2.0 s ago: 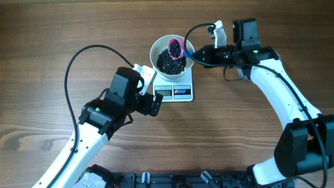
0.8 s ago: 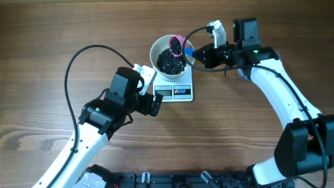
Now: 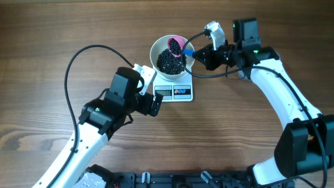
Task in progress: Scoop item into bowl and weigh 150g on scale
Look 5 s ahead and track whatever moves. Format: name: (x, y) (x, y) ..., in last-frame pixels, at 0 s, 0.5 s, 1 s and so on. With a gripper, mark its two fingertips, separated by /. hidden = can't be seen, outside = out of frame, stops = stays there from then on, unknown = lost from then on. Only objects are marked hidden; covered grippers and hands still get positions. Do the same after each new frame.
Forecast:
pink scoop with blue handle: (180, 48) (182, 48) (183, 48) (180, 50) (179, 51) (180, 47) (180, 49) (180, 49) (181, 50) (180, 45) (196, 27)
right gripper: (193, 54)/(192, 56) (195, 54)/(194, 56) (195, 54)/(194, 56) (192, 56)/(191, 58) (190, 57)/(189, 59) (192, 53)/(191, 56) (192, 55)/(191, 57) (193, 55)/(192, 58) (194, 56)/(192, 58) (193, 53)/(192, 55) (208, 38)/(206, 40)

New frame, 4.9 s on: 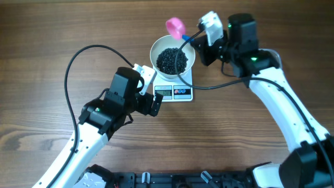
pink scoop with blue handle: (178, 31) (264, 13) (303, 6) hidden hidden hidden hidden (265, 17) (273, 37) (276, 55) (269, 61)
right gripper: (192, 41)/(190, 43) (272, 27)/(270, 29) (306, 21)/(304, 21) outside outside outside outside (275, 30)/(273, 32) (281, 47)/(279, 49) (283, 61)/(281, 63) (274, 67)/(273, 69)

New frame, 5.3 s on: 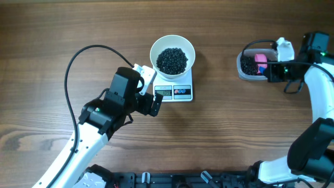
pink scoop with blue handle: (261, 64) (259, 65) (257, 67) (256, 67) (255, 67) (255, 67) (255, 66) (257, 66) (258, 66) (269, 64) (272, 56)
right gripper: (265, 70)/(263, 72) (264, 71)/(262, 74) (264, 73)/(262, 75) (263, 73)/(261, 76) (262, 73)/(260, 76) (261, 72)/(259, 75) (262, 72)/(260, 75) (265, 72)/(263, 75) (266, 72)/(264, 74) (280, 70)/(279, 73) (284, 65)/(283, 68)

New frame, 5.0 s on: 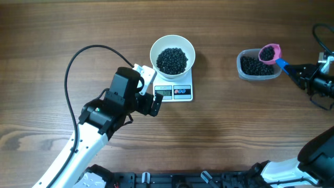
pink scoop with blue handle: (273, 57) (245, 46) (211, 45) (175, 49) (179, 45) (181, 44) (179, 44) (180, 45) stops
right gripper: (286, 66)/(284, 68) (260, 55)/(259, 58) (227, 54)/(226, 56) (190, 55)/(190, 57) (192, 53)/(191, 55) (194, 52)/(193, 54) (192, 53)/(191, 55) stops

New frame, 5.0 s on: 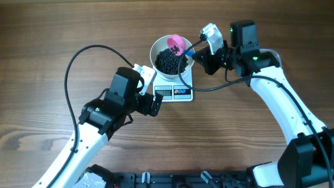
pink scoop with blue handle: (180, 47) (178, 46) (177, 47) (175, 47) (202, 41) (264, 38) (269, 62) (259, 67) (258, 68) (259, 67) (262, 66)
right gripper: (193, 55)/(192, 57) (192, 54)/(190, 56) (191, 55)/(190, 57) (190, 55)/(189, 57) (215, 51)/(213, 53) (271, 49)/(269, 51) (273, 67)/(271, 69) (263, 73)/(261, 75) (265, 73)/(263, 76) (268, 73)/(266, 76) (272, 72)/(271, 75)

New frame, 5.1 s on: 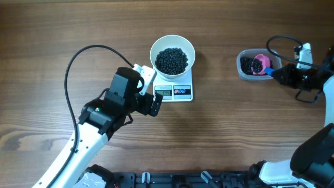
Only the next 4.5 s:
pink scoop with blue handle: (263, 66) (265, 56) (247, 41) (209, 46) (178, 48) (179, 43) (178, 43) (203, 32) (249, 42) hidden
right gripper: (273, 72)/(271, 75) (276, 65)/(274, 67) (262, 52)/(261, 54) (222, 55)/(221, 57) (190, 56)/(189, 58) (192, 51)/(191, 53) (190, 51)/(189, 53) (215, 42)/(213, 45) (258, 52)/(256, 54) (275, 63)/(273, 65)

